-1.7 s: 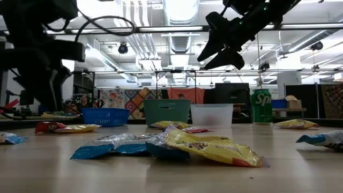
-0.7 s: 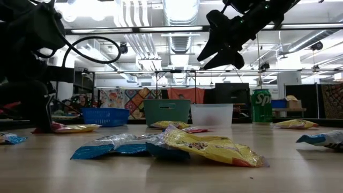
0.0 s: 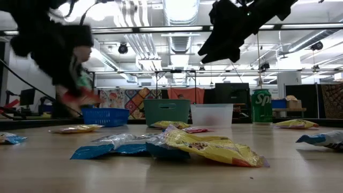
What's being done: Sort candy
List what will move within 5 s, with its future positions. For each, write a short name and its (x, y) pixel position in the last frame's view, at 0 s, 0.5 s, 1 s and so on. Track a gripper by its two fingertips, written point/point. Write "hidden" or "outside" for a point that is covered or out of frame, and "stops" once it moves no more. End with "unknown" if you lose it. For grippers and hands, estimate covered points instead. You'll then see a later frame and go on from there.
red Skittles packet: (79, 98) (120, 65) (161, 32) (171, 27) (173, 26) (175, 28) (178, 38) (194, 72) (210, 106) (211, 120) (211, 123)
robot's left gripper: (80, 94)/(80, 94) (135, 34)/(135, 34) (159, 26)/(159, 26) (164, 28)/(164, 28) (164, 26)/(164, 26) (164, 26)/(164, 26) (153, 42)/(154, 38) (131, 45)/(133, 41) (132, 53)/(134, 50) (126, 63)/(128, 60) (103, 88)/(105, 86)
robot's right gripper: (199, 54)/(202, 61) (192, 11)/(189, 20) (177, 12)/(175, 19) (175, 17)/(172, 24) (175, 19)/(172, 23) (175, 24)/(175, 24) (179, 35)/(179, 35) (211, 86)/(211, 86) (207, 100)/(208, 100) (207, 93)/(211, 95) (201, 65)/(205, 70)

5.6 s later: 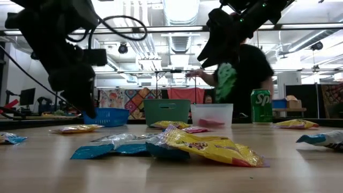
yellow candy packet: (77, 129) (77, 128) (80, 119) (95, 89) (103, 87) (110, 86) (109, 98) hidden hidden hidden hidden
robot's left gripper: (91, 114)/(94, 117) (84, 127)/(85, 130) (88, 118)/(88, 118) (108, 71)/(108, 71) (120, 54)/(120, 54) (117, 76)/(117, 76) (114, 99)/(114, 99) (112, 102)/(114, 103) (116, 90)/(120, 91) (130, 65)/(130, 64) (136, 48)/(134, 46)
robot's right gripper: (199, 60)/(202, 66) (199, 60)/(202, 66) (201, 58)/(203, 64) (207, 58)/(207, 64) (207, 59)/(208, 64) (206, 59)/(207, 64) (206, 59)/(207, 64) (206, 59)/(207, 65) (207, 60)/(208, 66) (209, 65)/(212, 70) (199, 97)/(199, 97)

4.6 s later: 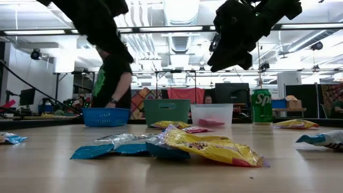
red candy packet: (195, 130) (195, 130) (195, 130) (195, 130) (195, 130) (192, 130) (191, 130) (193, 129) (192, 128) (189, 123) (190, 97)
robot's left gripper: (131, 61)/(131, 60) (136, 50)/(134, 48) (139, 62)/(138, 61) (152, 80)/(152, 79) (156, 82)/(156, 81) (160, 107)/(161, 107) (169, 132)/(170, 133) (163, 140)/(164, 140) (163, 140)/(164, 141) (163, 136)/(164, 136) (144, 103)/(144, 102)
robot's right gripper: (209, 66)/(211, 71) (193, 105)/(193, 104) (194, 123)/(194, 122) (197, 127)/(197, 127) (195, 136)/(195, 136) (198, 109)/(198, 109) (212, 117)/(216, 121) (198, 119)/(207, 126) (181, 127)/(190, 134) (185, 130)/(185, 130) (187, 85)/(188, 86)

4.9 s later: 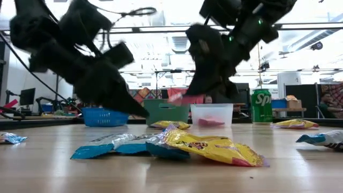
red candy packet: (185, 99) (207, 93) (214, 98) (212, 112) (211, 118) stops
silver and blue candy packet: (9, 138) (9, 138) (9, 138) (9, 138) (9, 138) (8, 138) (10, 134) (15, 126) (41, 96) (103, 63) (145, 69)
robot's left gripper: (147, 115)/(147, 115) (133, 62)/(133, 59) (133, 53)/(133, 50) (130, 59)/(130, 56) (68, 86)/(66, 83) (3, 123)/outside (0, 131)/outside outside (41, 92)/(41, 92) (112, 49)/(112, 49) (151, 65)/(151, 65)
robot's right gripper: (186, 98)/(186, 98) (209, 77)/(209, 77) (213, 98)/(214, 99) (210, 87)/(217, 90) (207, 58)/(212, 64) (206, 57)/(210, 63) (206, 57)/(210, 63) (207, 59)/(211, 65) (208, 58)/(211, 64) stops

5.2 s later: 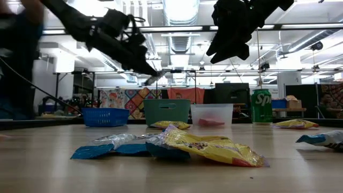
silver and blue candy packet: (154, 78) (162, 96) hidden hidden hidden hidden hidden hidden hidden hidden hidden
yellow candy packet: (295, 124) (295, 124) (295, 124) (295, 124) (295, 124) (295, 124) (295, 124) (295, 124) (263, 85) (231, 46) (199, 7)
robot's left gripper: (156, 74)/(156, 74) (163, 96)/(163, 96) (161, 93)/(162, 93) (154, 58)/(154, 57) (125, 54)/(124, 51) (131, 54)/(130, 51) (133, 52)/(132, 49) (133, 51)/(132, 48) (135, 46)/(134, 43) (145, 25)/(144, 22) (167, 23)/(158, 6)
robot's right gripper: (208, 55)/(211, 62) (209, 57)/(212, 63) (209, 58)/(213, 64) (207, 57)/(209, 64) (234, 67)/(240, 77) (285, 102)/(294, 101) (286, 120)/(294, 116) (297, 129)/(298, 128) (268, 108)/(268, 108) (216, 50)/(216, 50) outside

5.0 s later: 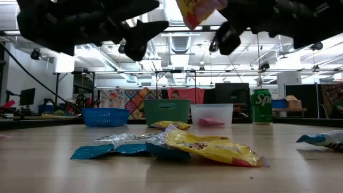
yellow candy packet: (199, 7) (184, 4) (168, 13) (150, 42) (133, 70) (123, 87) hidden hidden hidden hidden hidden
robot's left gripper: (167, 23)/(158, 6) (175, 8)/outside outside (167, 16)/(167, 16) (149, 58)/(149, 58) (109, 97)/(109, 97) (111, 113)/(111, 113) (110, 104)/(114, 102) (105, 83)/(109, 80) (120, 51)/(121, 44) (117, 36)/(116, 30)
robot's right gripper: outside outside outside (186, 5)/(185, 12) (196, 30)/(197, 41) (193, 48)/(196, 58) (193, 50)/(196, 60) (193, 50)/(197, 60) (198, 48)/(201, 61) (243, 67)/(247, 76) outside/(338, 112)

